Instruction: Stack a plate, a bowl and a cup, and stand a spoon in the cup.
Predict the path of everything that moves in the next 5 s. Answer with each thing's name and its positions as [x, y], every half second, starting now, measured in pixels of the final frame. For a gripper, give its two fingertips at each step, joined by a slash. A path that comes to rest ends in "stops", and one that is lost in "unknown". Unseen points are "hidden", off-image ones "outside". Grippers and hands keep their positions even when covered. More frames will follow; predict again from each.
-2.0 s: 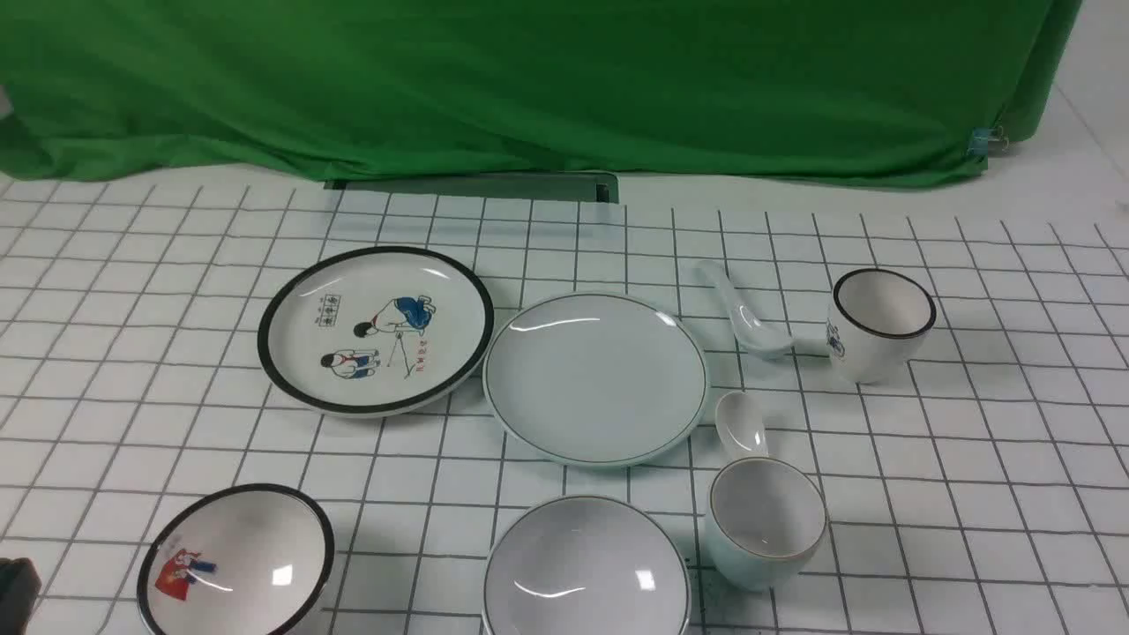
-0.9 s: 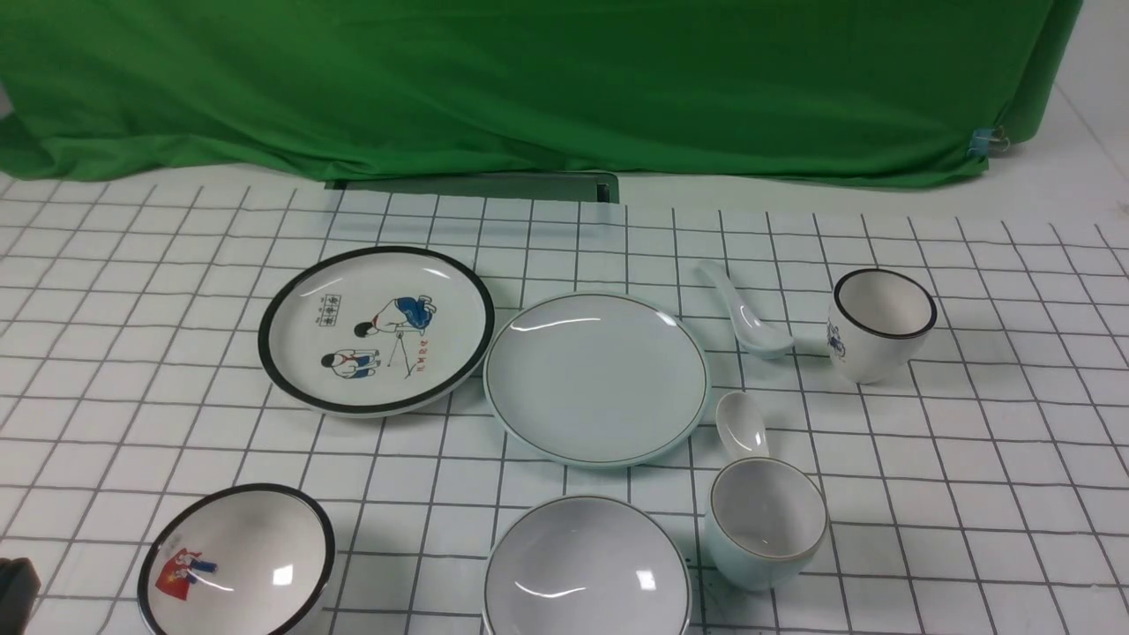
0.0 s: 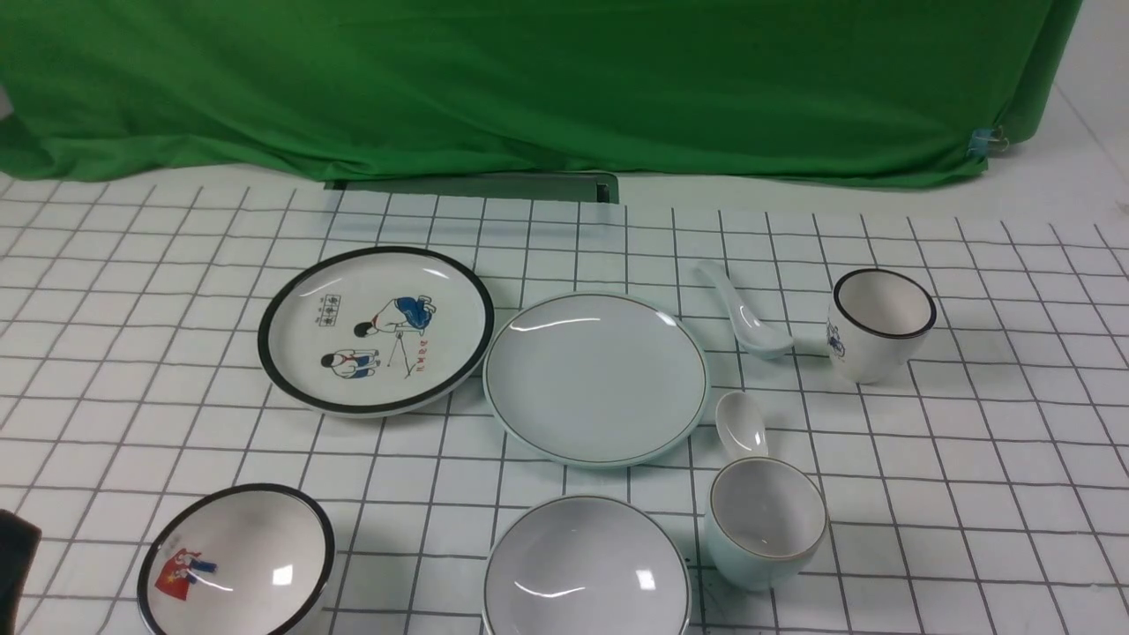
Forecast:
pale blue bowl: [587, 580] [587, 580] [587, 580] [587, 580] [588, 581] [590, 582] [593, 500] [596, 363] stops
pale blue cup: [766, 522] [766, 522] [766, 522] [766, 522] [766, 522] [766, 522] [766, 522] [766, 522] [766, 522] [766, 522] [748, 463]
robot's left gripper: [17, 531]/[17, 531] [8, 516]/[8, 516] outside [239, 490]/[246, 494] [453, 521]/[519, 574] [504, 549]/[544, 579] [552, 447]/[554, 448] [539, 302]/[541, 303] [542, 327]/[554, 331] [477, 180]/[527, 201] [373, 221]/[377, 223]
robot's right gripper: outside outside outside [1109, 478]/[1111, 477] [1066, 524]/[1068, 522] [1061, 509]/[1064, 506] [1053, 496]/[1056, 492] [1036, 466]/[1040, 463] [974, 474]/[979, 470] [845, 426]/[908, 381] [767, 505]/[821, 466]

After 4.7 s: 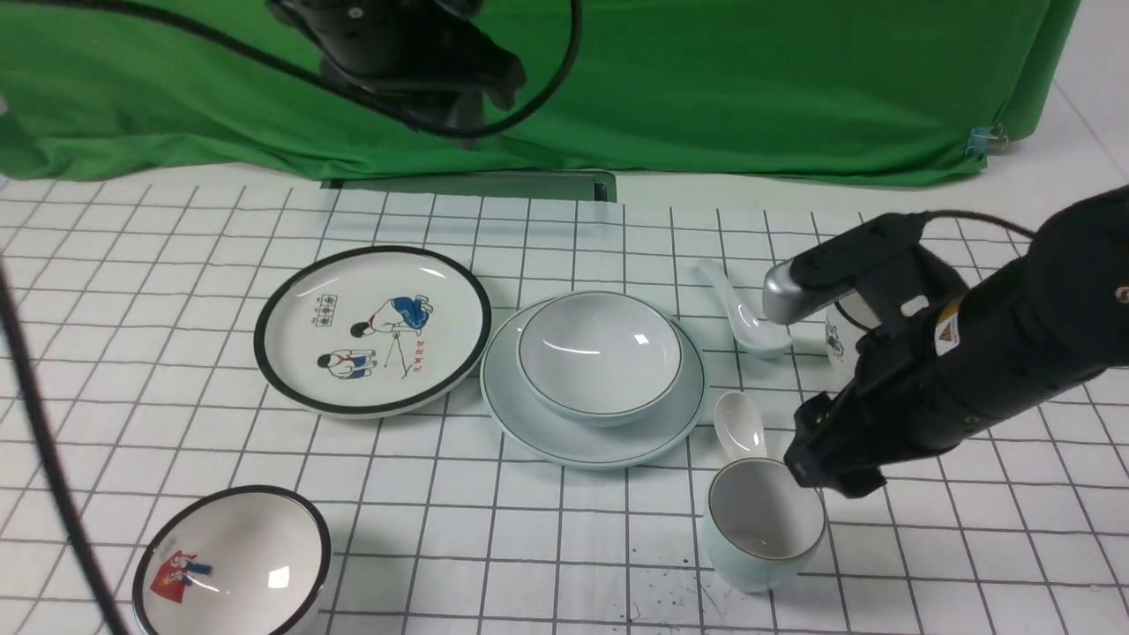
pale blue cup: [766, 522] [737, 424] [708, 325] [632, 307] [618, 325] [607, 339] stops
plain pale blue spoon: [744, 312] [744, 312] [744, 312] [744, 312] [744, 312] [744, 312] [744, 312] [752, 285] [697, 154] [628, 229] [603, 261]
robot's left gripper: [436, 122]/[476, 139] [331, 320]/[331, 320] [265, 429]/[265, 429] [270, 412]/[271, 412] [271, 382]/[271, 382] [276, 348]/[276, 348] [312, 363]/[312, 363] [315, 369]/[315, 369] [314, 382]/[314, 382] [304, 351]/[304, 351] [305, 350]/[305, 350]
robot's right gripper: [795, 463]/[855, 423] [780, 509]/[802, 492] [743, 314]/[752, 307] [648, 291]/[656, 287] [612, 313]/[657, 287] [720, 197]/[776, 168] [684, 278]/[733, 248] [697, 284]/[710, 276] [650, 48]/[665, 39] [581, 203]/[596, 191] [571, 196]/[587, 186]

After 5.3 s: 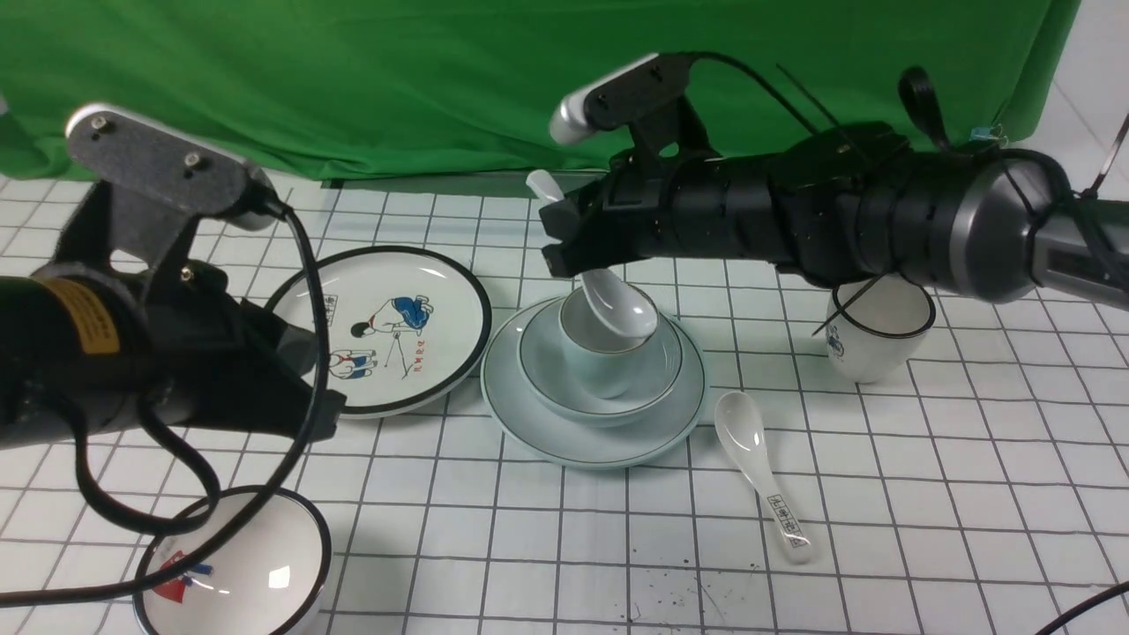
plain pale blue spoon: [595, 265] [587, 270] [586, 280] [586, 285] stops
robot's left gripper: [305, 349]/[305, 349] [305, 349]/[305, 349] [305, 349]/[305, 349] [230, 344]/[230, 344] [27, 472]/[27, 472] [2, 479]/[3, 479] [12, 488]/[12, 488] stops
robot's right gripper: [554, 217]/[570, 207] [546, 223]/[562, 212] [543, 237]/[565, 222] [562, 90]/[591, 68] outside [1117, 14]/[1121, 11] outside outside outside outside outside

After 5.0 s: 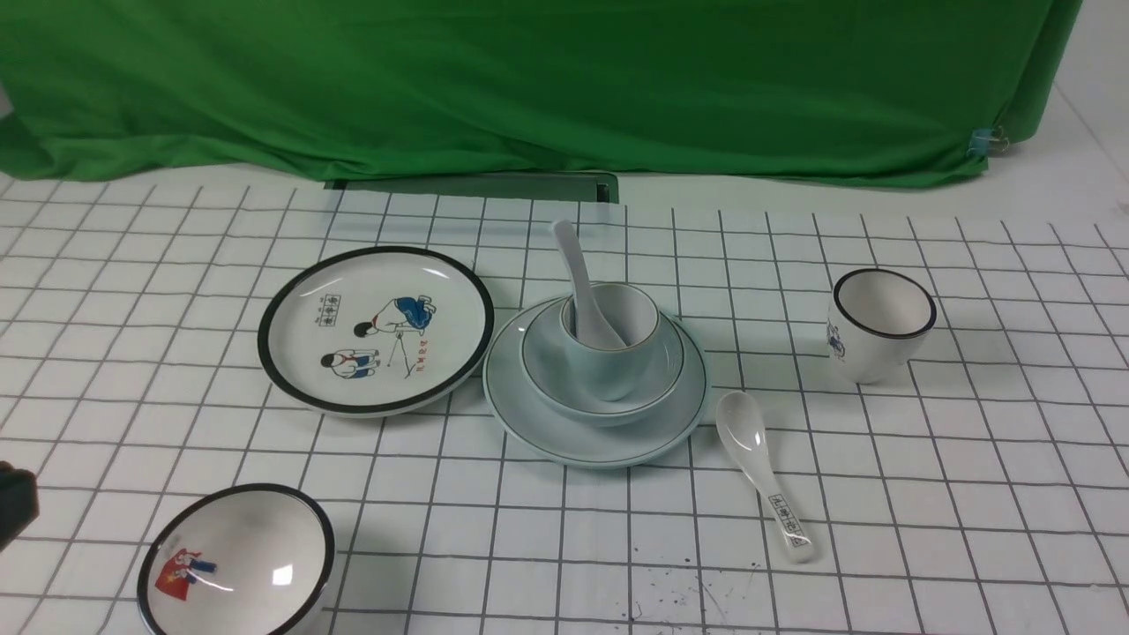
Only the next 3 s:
robot's left gripper: [12, 487]/[12, 487] [12, 487]/[12, 487] [40, 439]/[40, 439] [22, 543]/[22, 543] [43, 578]/[43, 578] stops

